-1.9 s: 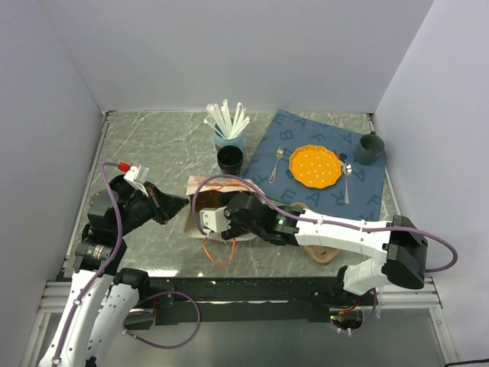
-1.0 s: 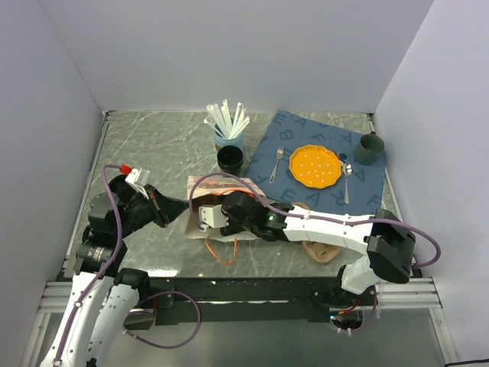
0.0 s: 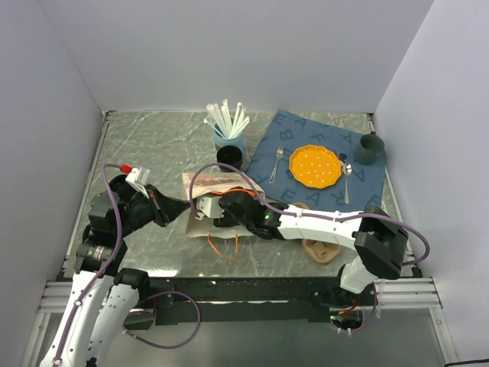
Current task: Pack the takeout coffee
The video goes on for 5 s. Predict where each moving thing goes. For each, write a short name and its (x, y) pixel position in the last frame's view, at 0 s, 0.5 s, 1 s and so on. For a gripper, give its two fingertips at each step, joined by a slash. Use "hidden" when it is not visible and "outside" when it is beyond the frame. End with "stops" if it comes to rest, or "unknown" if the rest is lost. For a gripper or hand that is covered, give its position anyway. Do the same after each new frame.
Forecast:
paper bag with orange handles: (223, 204) (223, 202) (223, 200) (221, 200) (219, 199) (216, 198) (214, 197) (213, 196) (212, 195) (212, 196) (215, 202)
open black cup: (229, 161) (222, 158) (220, 156) (220, 156) (218, 155) (217, 154) (216, 153) (214, 152) stops
blue cup of straws: (229, 140) (222, 135) (219, 132) (219, 132) (218, 131) stops
white wrapped straw: (219, 133) (212, 126) (210, 124) (210, 123) (210, 122) (209, 120) stops
robot's left gripper: (189, 203)/(189, 203) (188, 202)/(191, 203) (175, 202)/(186, 202) (174, 208)/(185, 207) (173, 214)/(185, 211) (179, 210)/(181, 210) (180, 208)/(180, 208) (180, 208)/(180, 208) (181, 209)/(181, 209) (181, 208)/(181, 208) (178, 205)/(178, 205)
robot's right gripper: (232, 207)/(235, 187) (231, 204)/(235, 184) (232, 203)/(236, 183) (232, 203)/(235, 183) (230, 201)/(233, 182) (227, 200)/(230, 181) (226, 199)/(229, 180) (223, 198)/(227, 179) (222, 198)/(226, 178) (224, 201)/(228, 177) (230, 208)/(233, 182)

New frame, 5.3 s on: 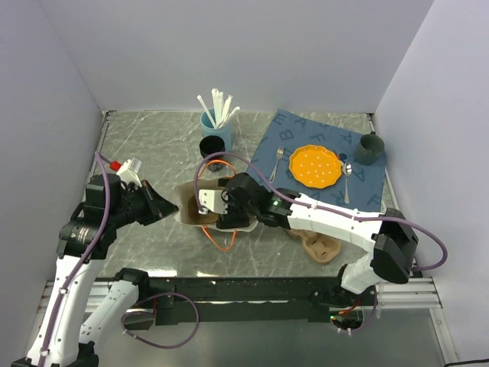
white wrapped straw: (210, 117) (210, 117) (210, 117) (210, 117) (210, 117) (210, 117) (210, 117) (210, 117) (210, 116) (207, 111) (200, 93)
robot's left gripper: (177, 207)/(177, 207) (173, 206)/(176, 205) (169, 197)/(180, 194) (155, 183)/(172, 178) (146, 173)/(164, 166) (143, 146)/(162, 141) (166, 116)/(184, 112) (190, 97)/(203, 94) (202, 101)/(203, 101) (200, 93)/(200, 93) (190, 61)/(190, 61)
robot's right gripper: (233, 214)/(234, 189) (234, 222)/(235, 197) (238, 225)/(239, 200) (237, 208)/(240, 184) (237, 197)/(243, 173) (245, 191)/(254, 165) (274, 194)/(292, 169) (264, 185)/(286, 166) (260, 177)/(285, 159) (262, 178)/(287, 159) (272, 185)/(295, 163)

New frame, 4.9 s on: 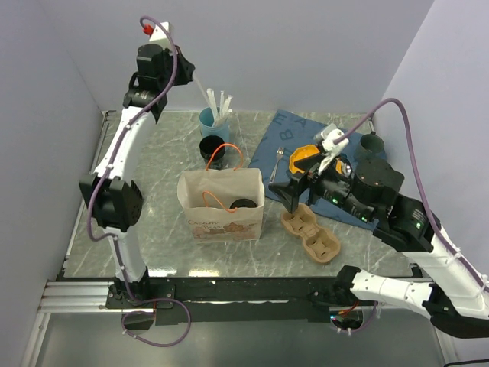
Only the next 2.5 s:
white wrapped straw: (204, 95) (180, 96) (164, 149) (197, 197) (200, 198) (203, 200)
robot's left gripper: (193, 66)/(193, 66) (164, 53)/(164, 53) (144, 125)/(144, 125) (176, 162)/(185, 162) (153, 148)/(177, 152) (152, 171)/(174, 176)
robot's right gripper: (270, 183)/(293, 162) (280, 190)/(302, 168) (292, 191)/(315, 170) (296, 192)/(321, 175) (301, 198)/(328, 190) (299, 192)/(325, 188)

